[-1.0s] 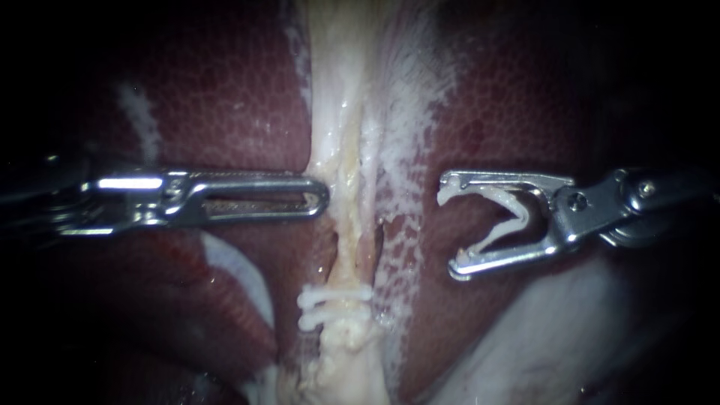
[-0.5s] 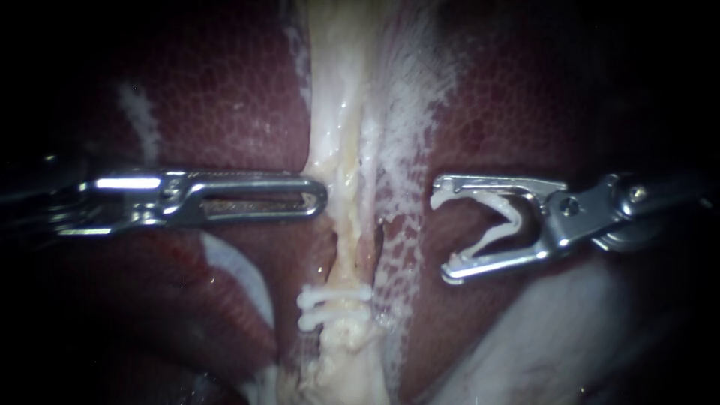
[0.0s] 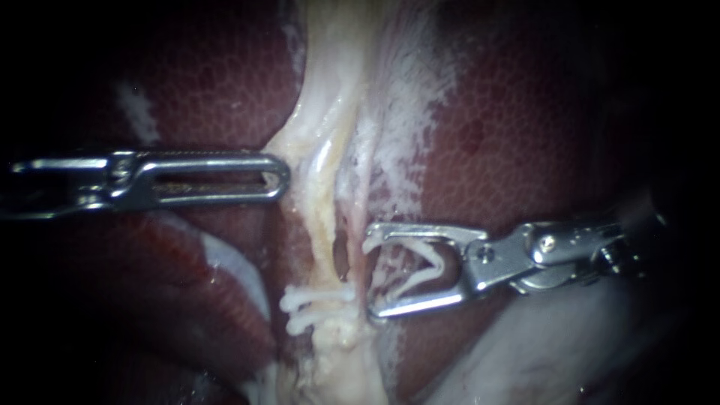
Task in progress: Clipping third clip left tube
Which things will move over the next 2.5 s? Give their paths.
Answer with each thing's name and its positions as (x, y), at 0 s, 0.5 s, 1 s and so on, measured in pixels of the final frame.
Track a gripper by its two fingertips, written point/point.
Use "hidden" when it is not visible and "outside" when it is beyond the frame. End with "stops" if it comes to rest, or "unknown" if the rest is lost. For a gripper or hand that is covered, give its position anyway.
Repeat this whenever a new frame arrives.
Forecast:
white surgical clip: (405, 269) (348, 281) (318, 288) (312, 278) (316, 247) (313, 232)
right gripper: (368, 231)/(370, 313) (318, 244)/(315, 326) (283, 251)/(287, 338) (274, 241)/(279, 327) (279, 210)/(282, 294) (273, 222)/(273, 253)

